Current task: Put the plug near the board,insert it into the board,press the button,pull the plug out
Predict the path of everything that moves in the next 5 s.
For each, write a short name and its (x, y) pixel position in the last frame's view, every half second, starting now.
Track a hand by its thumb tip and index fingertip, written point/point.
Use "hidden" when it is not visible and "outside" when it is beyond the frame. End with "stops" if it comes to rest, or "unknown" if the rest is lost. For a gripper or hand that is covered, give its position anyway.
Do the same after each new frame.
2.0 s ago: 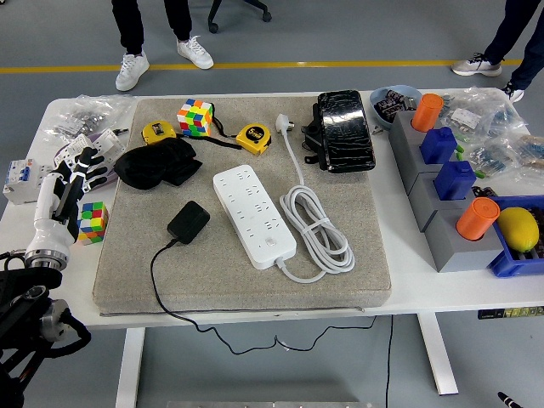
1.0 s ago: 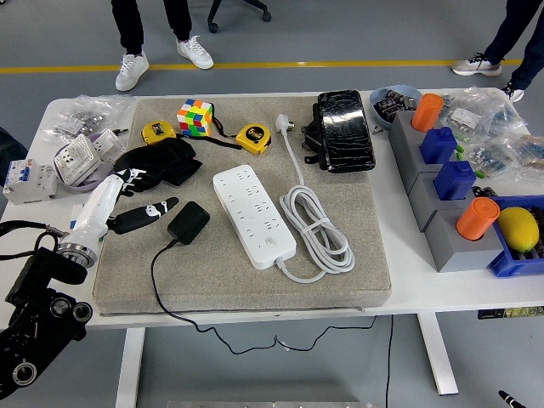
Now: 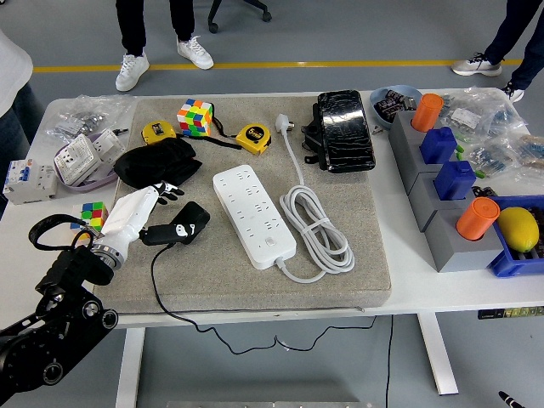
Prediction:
black power adapter plug: (189, 222) (189, 222) (189, 223) (190, 224) (199, 216) (212, 210) (225, 207) (230, 207) (229, 209) (227, 211) (226, 213)
left robot hand: (202, 226)/(183, 193) (210, 232)/(192, 199) (206, 234)/(191, 203) (205, 233)/(193, 201) (213, 226)/(201, 192) (225, 221)/(215, 186) (237, 219)/(230, 184) (242, 219)/(235, 184) (241, 220)/(234, 187) (239, 222)/(232, 189) (237, 224)/(231, 191)
human hand on the left: outside (15, 14)/(37, 2) outside outside outside (167, 127)/(192, 131) (194, 173)/(218, 178) (197, 173)/(223, 177) (196, 174)/(221, 178) stops

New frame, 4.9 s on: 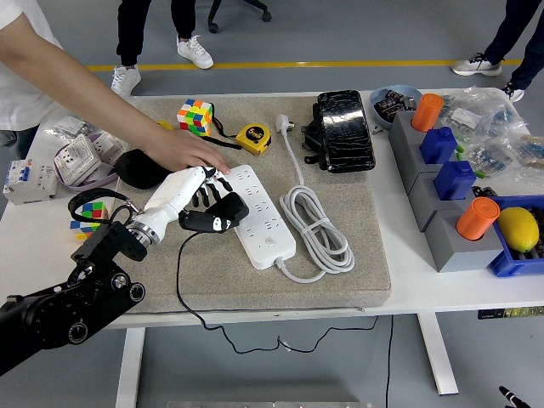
left robot hand: (238, 224)/(231, 190) (235, 226)/(229, 193) (235, 227)/(229, 194) (235, 226)/(229, 193) (236, 225)/(229, 191) (237, 223)/(228, 187) (235, 214)/(225, 175) (226, 208)/(216, 168) (222, 217)/(207, 175) (223, 223)/(205, 180) (228, 227)/(212, 186)
human hand on the right: outside outside outside outside outside outside outside outside outside (90, 60)/(99, 65) (144, 93)/(178, 92)

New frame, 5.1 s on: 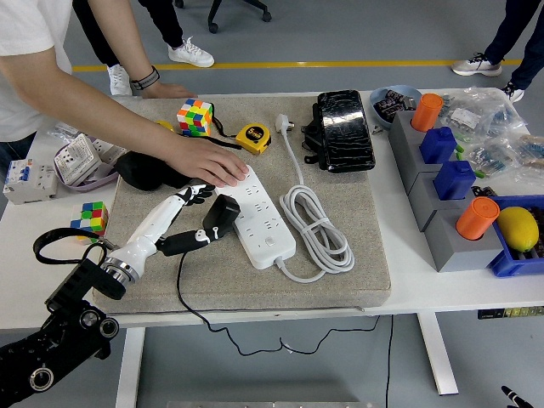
black power adapter plug: (222, 216) (222, 216) (222, 216) (224, 216) (228, 215) (230, 216) (232, 214) (236, 209) (233, 213) stops
left robot hand: (229, 228)/(213, 188) (231, 230)/(226, 201) (237, 228)/(229, 202) (242, 229)/(232, 203) (246, 227)/(236, 203) (250, 223)/(240, 201) (254, 220)/(242, 194) (262, 216)/(250, 188) (262, 213)/(250, 184) (252, 201)/(241, 174) (235, 180)/(227, 162)
human hand on the left: (199, 178)/(225, 186) (199, 178)/(225, 185) (199, 178)/(225, 185) (200, 177)/(226, 185) (206, 178)/(232, 186) (217, 183)/(243, 190) (222, 184)/(247, 191) (222, 182)/(245, 189) (222, 182)/(244, 189) (226, 190)/(244, 190) (231, 190)/(248, 189)

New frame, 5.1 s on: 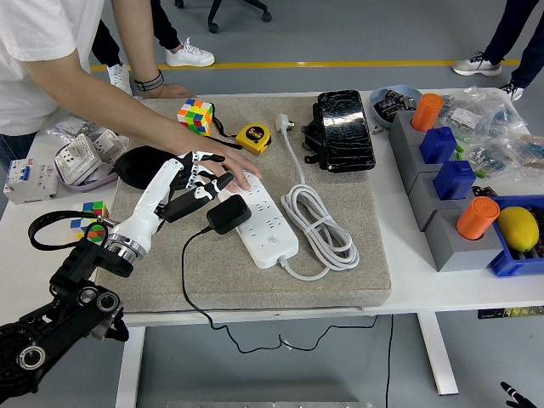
black power adapter plug: (229, 214) (218, 217) stops
white power strip: (256, 218) (247, 222) stops
left robot hand: (231, 176)/(224, 159) (247, 201)/(242, 175) (246, 241)/(252, 205) (241, 266)/(247, 233) (249, 274)/(256, 242) (247, 278)/(255, 247) (247, 280)/(257, 248) (247, 281)/(256, 249) (249, 275)/(258, 243) (250, 238)/(255, 210) (238, 190)/(238, 172)
human hand on the left: (232, 190)/(249, 189) (224, 192)/(239, 190) (205, 189)/(224, 192) (200, 182)/(224, 190) (200, 182)/(224, 190) (201, 181)/(223, 190) (202, 178)/(219, 189) stops
human hand on the right: (153, 99)/(192, 97) (153, 99)/(192, 97) (153, 99)/(192, 97) (153, 99)/(192, 97) (137, 86)/(173, 85) (65, 32)/(85, 43) outside outside outside outside outside

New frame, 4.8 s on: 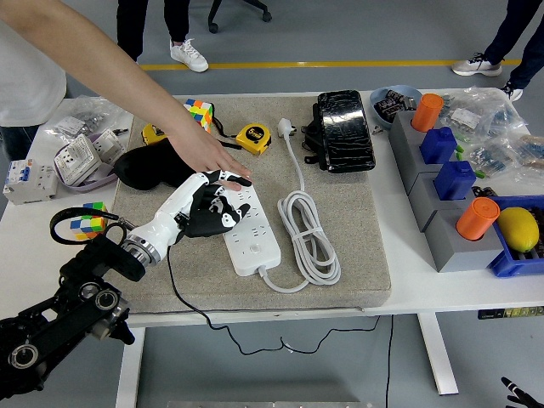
left robot hand: (248, 207)/(251, 184) (222, 166)/(218, 154) (197, 155)/(196, 139) (191, 153)/(189, 137) (190, 152)/(187, 135) (192, 151)/(190, 134) (195, 151)/(193, 134) (202, 150)/(198, 132) (231, 179)/(221, 147) (251, 218)/(246, 169) (245, 247)/(256, 203)

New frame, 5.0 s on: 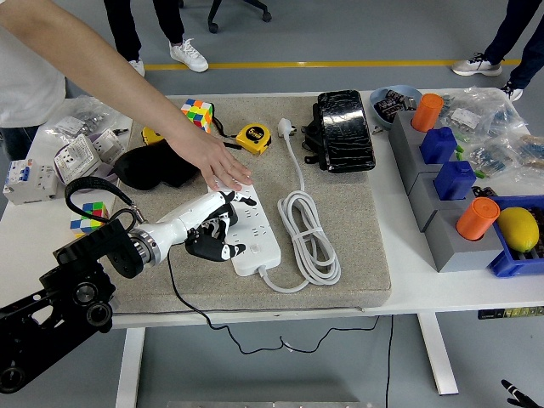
left robot hand: (245, 247)/(256, 203) (241, 270)/(254, 232) (241, 275)/(254, 239) (241, 279)/(254, 245) (243, 282)/(255, 248) (244, 282)/(257, 249) (243, 284)/(257, 250) (245, 280)/(257, 248) (247, 275)/(259, 241) (261, 245)/(270, 220) (261, 229)/(260, 204)

